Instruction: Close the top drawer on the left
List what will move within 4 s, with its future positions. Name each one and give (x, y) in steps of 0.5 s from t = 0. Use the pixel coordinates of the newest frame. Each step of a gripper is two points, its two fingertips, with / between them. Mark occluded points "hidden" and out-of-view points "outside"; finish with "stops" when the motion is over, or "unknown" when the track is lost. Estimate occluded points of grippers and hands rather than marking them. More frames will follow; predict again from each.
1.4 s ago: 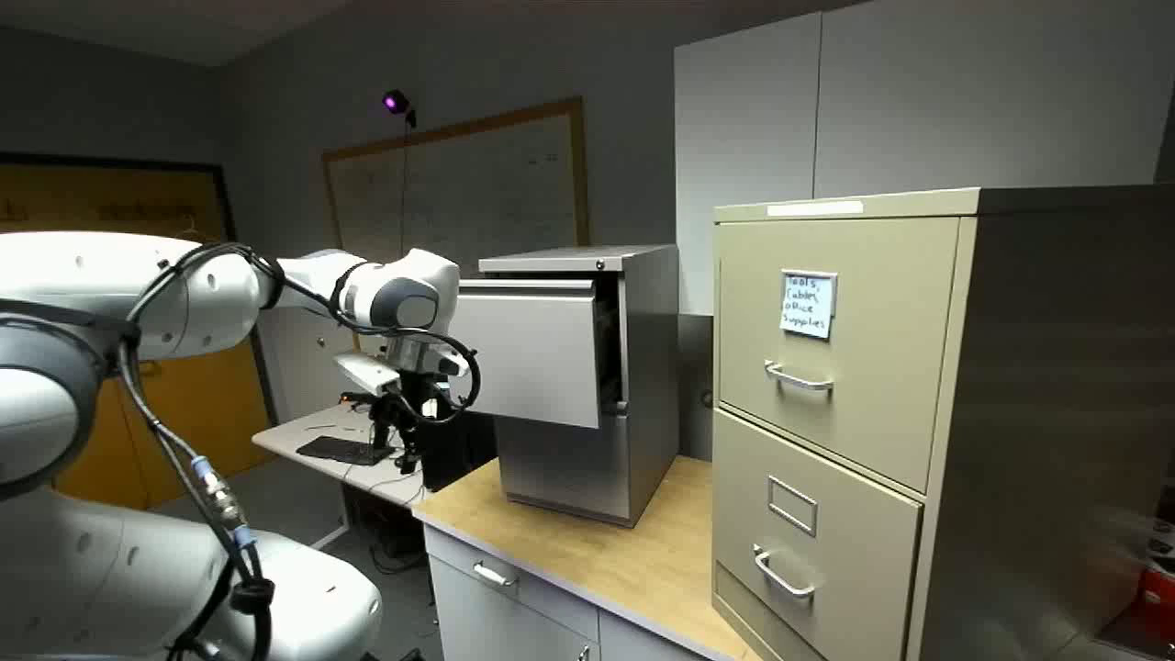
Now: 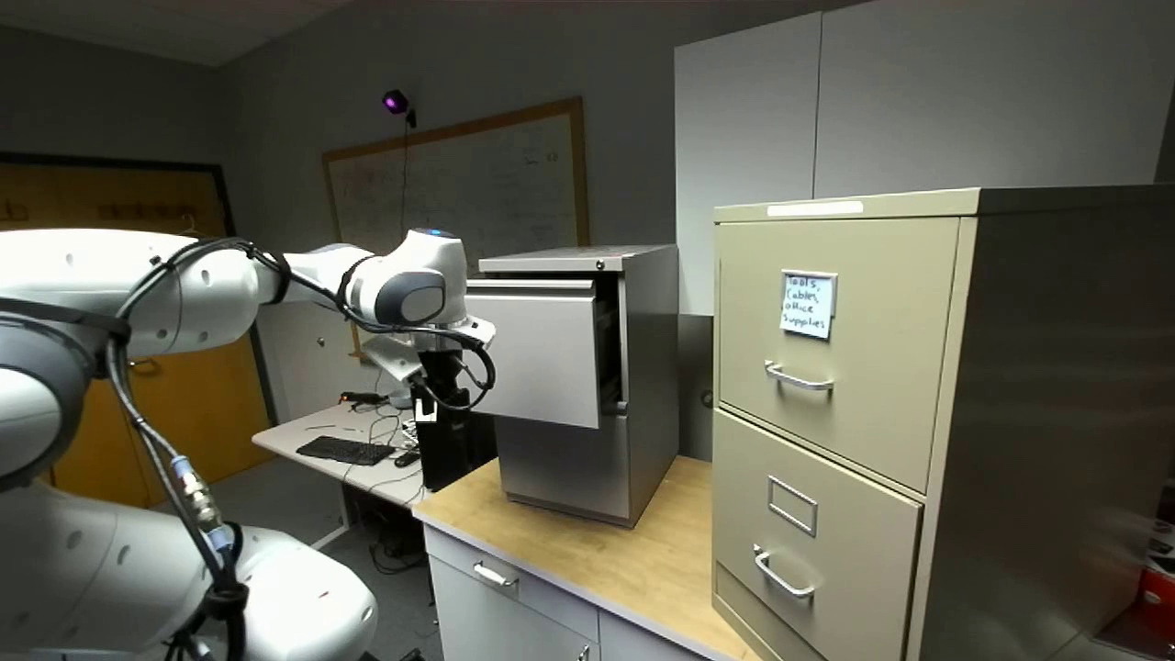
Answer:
gray cabinet drawer: (531, 351) (531, 351) (531, 351) (532, 350) (535, 348) (540, 347) (549, 341) stops
gripper: (453, 437)/(429, 415) (495, 374)/(484, 364) (516, 329)/(515, 329) (511, 297)/(510, 297) (506, 278)/(505, 277) (514, 280)/(513, 279) (528, 299)/(527, 298) (543, 307)/(542, 306) (544, 306)/(543, 306)

